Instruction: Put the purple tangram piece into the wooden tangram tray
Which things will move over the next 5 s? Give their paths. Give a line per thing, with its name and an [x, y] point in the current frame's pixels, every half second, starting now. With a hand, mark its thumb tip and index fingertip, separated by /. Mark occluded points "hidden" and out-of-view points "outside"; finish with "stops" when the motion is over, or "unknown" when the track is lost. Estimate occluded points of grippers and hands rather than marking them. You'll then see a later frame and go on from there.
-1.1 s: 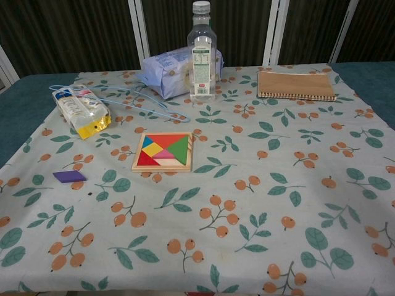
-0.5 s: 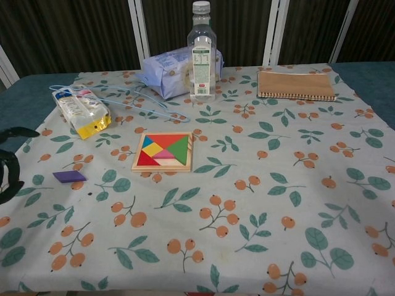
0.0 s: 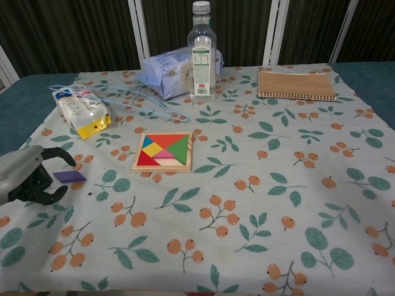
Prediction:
purple tangram piece: [69, 176] [69, 176] [70, 176] [75, 173] [105, 155] [157, 147] [170, 152] [168, 155] [167, 158] stops
five-fingered robot hand: [65, 187]/[75, 165] [65, 183]/[71, 166] [69, 184]/[73, 169] [75, 179]/[77, 166] [104, 161]/[106, 148] [156, 154]/[157, 141] [169, 158]/[170, 146] [167, 162]/[168, 149] [165, 162]/[167, 147] [160, 165]/[162, 150] [159, 168]/[161, 153]

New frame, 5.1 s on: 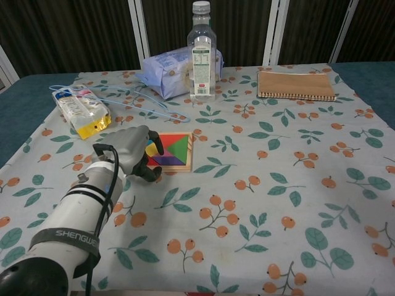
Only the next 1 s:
five-fingered robot hand: [159, 168]/[162, 154] [166, 159]/[173, 128] outside

